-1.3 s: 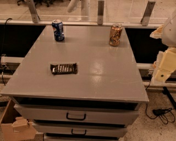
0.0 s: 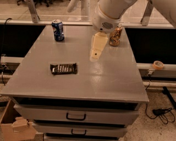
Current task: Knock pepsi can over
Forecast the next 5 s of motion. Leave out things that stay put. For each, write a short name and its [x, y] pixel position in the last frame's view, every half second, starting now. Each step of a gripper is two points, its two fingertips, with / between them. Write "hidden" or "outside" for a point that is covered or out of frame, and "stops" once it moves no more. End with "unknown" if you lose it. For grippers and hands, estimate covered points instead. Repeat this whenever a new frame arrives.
blue pepsi can: [58, 31] [58, 31] [58, 31] [58, 31] [58, 31] [58, 31] [58, 31] [58, 31] [57, 31] [60, 29] [62, 26]
robot gripper with yellow fingers: [93, 61]/[93, 53] [90, 60]/[90, 52] [80, 55]/[80, 48] [64, 47]/[65, 41] [49, 40]/[52, 34] [46, 37]/[50, 31] [43, 34]/[47, 28] [46, 34]/[49, 28] [49, 31]/[51, 26] [51, 29]/[54, 24] [54, 27]/[56, 22]

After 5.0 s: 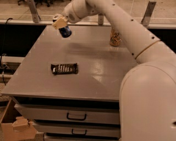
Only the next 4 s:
blue pepsi can: [62, 26] [71, 35] [77, 43] [76, 48] [70, 49] [66, 53] [64, 54] stops
robot gripper with yellow fingers: [54, 27]/[56, 22] [64, 38]/[65, 32] [69, 47]/[70, 40] [68, 53]/[69, 46] [63, 55]/[64, 48] [61, 58]/[62, 49] [61, 59]/[62, 50] [64, 58]/[64, 50] [74, 53]/[74, 46]

